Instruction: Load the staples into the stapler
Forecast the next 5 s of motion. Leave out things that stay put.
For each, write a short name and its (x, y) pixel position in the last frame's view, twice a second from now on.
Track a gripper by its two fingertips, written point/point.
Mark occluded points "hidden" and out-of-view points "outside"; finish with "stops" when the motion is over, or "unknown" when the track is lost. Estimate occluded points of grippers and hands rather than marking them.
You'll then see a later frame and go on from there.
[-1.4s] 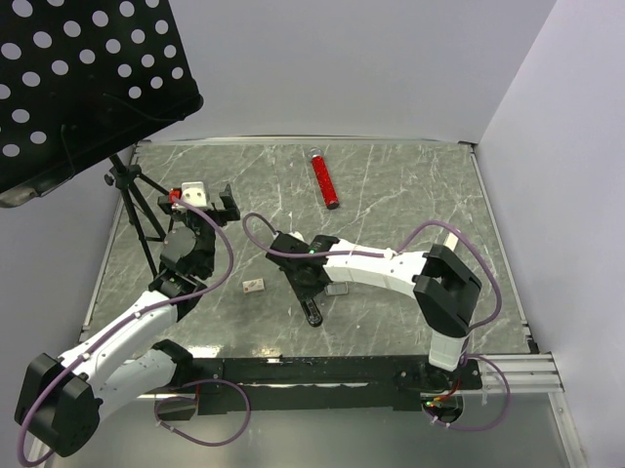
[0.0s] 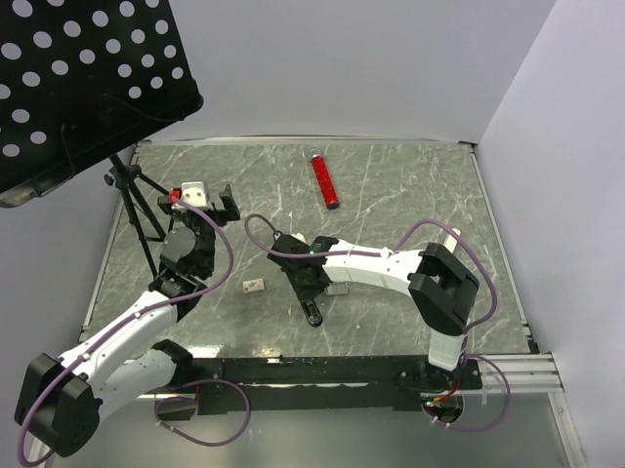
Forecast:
robot's right gripper: (307, 298)/(310, 297) (307, 299)/(310, 297) (307, 299)/(310, 298) (308, 298)/(311, 297) (309, 298)/(311, 296) (308, 298)/(312, 296) (307, 299)/(315, 295) (307, 290)/(323, 284) stops

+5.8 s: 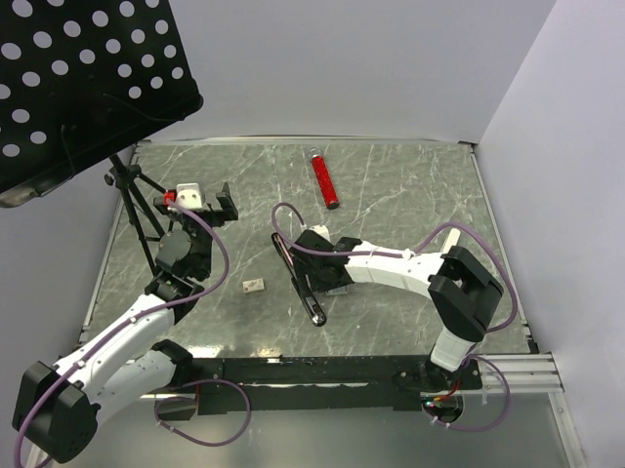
robot's left gripper: (186, 186)/(226, 183) (185, 186)/(225, 183) (186, 185)/(226, 183) (186, 185)/(226, 183) (186, 185)/(226, 183) (196, 187)/(234, 186) (233, 207)/(266, 203) (248, 242)/(278, 232) (252, 249)/(275, 239) (255, 249)/(266, 242) (253, 248)/(260, 244)
robot's right gripper: (308, 291)/(334, 284) (309, 293)/(335, 285) (311, 296)/(336, 289) (314, 302)/(340, 295) (317, 307)/(343, 299) (319, 309)/(343, 301) (317, 327)/(334, 314) (316, 325)/(326, 316) (310, 323)/(320, 314) stops

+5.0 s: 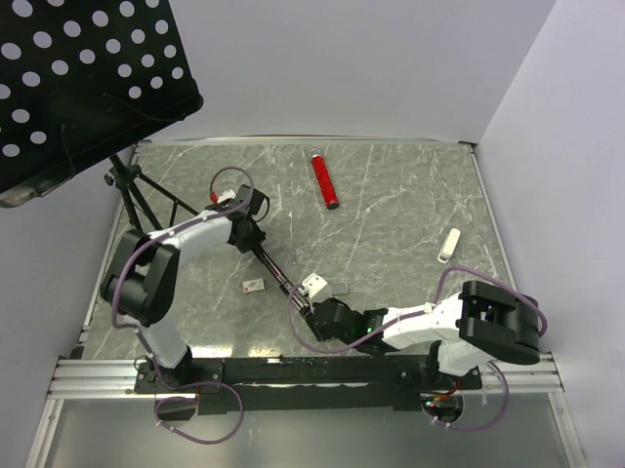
black stapler: (287, 283) (291, 282) (297, 284) (301, 289) (301, 289) (302, 287) (301, 286) (296, 283) (301, 288) (305, 292) (307, 292)
robot's left gripper: (252, 248)/(259, 243) (255, 242)/(262, 237) (260, 243)/(271, 237) (268, 260)/(288, 253) (267, 253)/(291, 250) (270, 250)/(288, 252) (269, 246)/(289, 249) (265, 243)/(283, 245) (282, 250)/(292, 254) (290, 256)/(305, 263) (287, 261)/(309, 270)
robot's right gripper: (308, 320)/(318, 312) (312, 314)/(321, 307) (313, 314)/(321, 307) (315, 305)/(318, 303) (315, 306)/(318, 303) (318, 301)/(320, 299) (315, 300)/(318, 298) (314, 302)/(316, 299) (313, 302)/(316, 299) (312, 299)/(314, 296) (313, 298)/(318, 293)

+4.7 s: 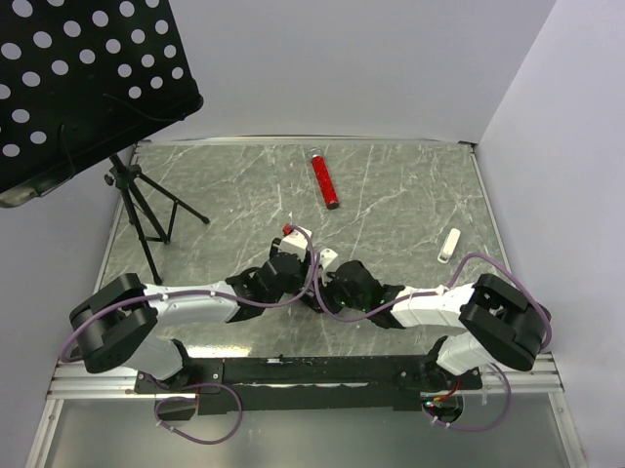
robot's left gripper: (289, 256)/(305, 263) (287, 264)/(309, 274) (289, 266)/(314, 277) (294, 275)/(321, 290) (293, 273)/(324, 290) (223, 237)/(257, 230) (184, 217)/(218, 205) (185, 209)/(219, 198) stops
robot's right gripper: (311, 299)/(315, 296) (312, 296)/(317, 292) (316, 301)/(323, 294) (327, 300)/(337, 292) (337, 299)/(352, 288) (324, 287)/(339, 271) (318, 291)/(328, 273) (320, 291)/(323, 281) (316, 297)/(319, 288) (312, 303)/(316, 294) (309, 314)/(317, 294)

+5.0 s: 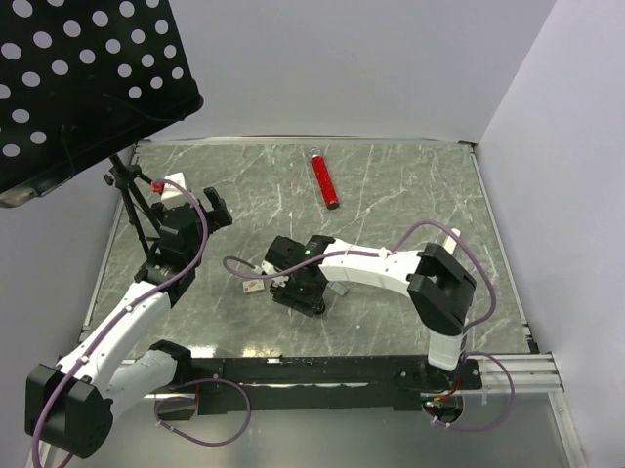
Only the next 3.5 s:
black stapler: (298, 299) (303, 284) (317, 251) (375, 242) (423, 235) stops
robot's left gripper: (187, 209)/(222, 200) (187, 210)/(222, 201) (186, 210)/(221, 201) (186, 208)/(221, 199) (184, 207)/(220, 198) (148, 210)/(185, 196) (110, 223)/(150, 210) (121, 233)/(155, 214)
robot's right gripper: (309, 315)/(317, 295) (310, 310)/(313, 301) (329, 264)/(336, 257) (410, 249)/(420, 250) (410, 237)/(426, 245) (436, 197)/(468, 213) (457, 240)/(494, 252) (458, 242)/(495, 253)

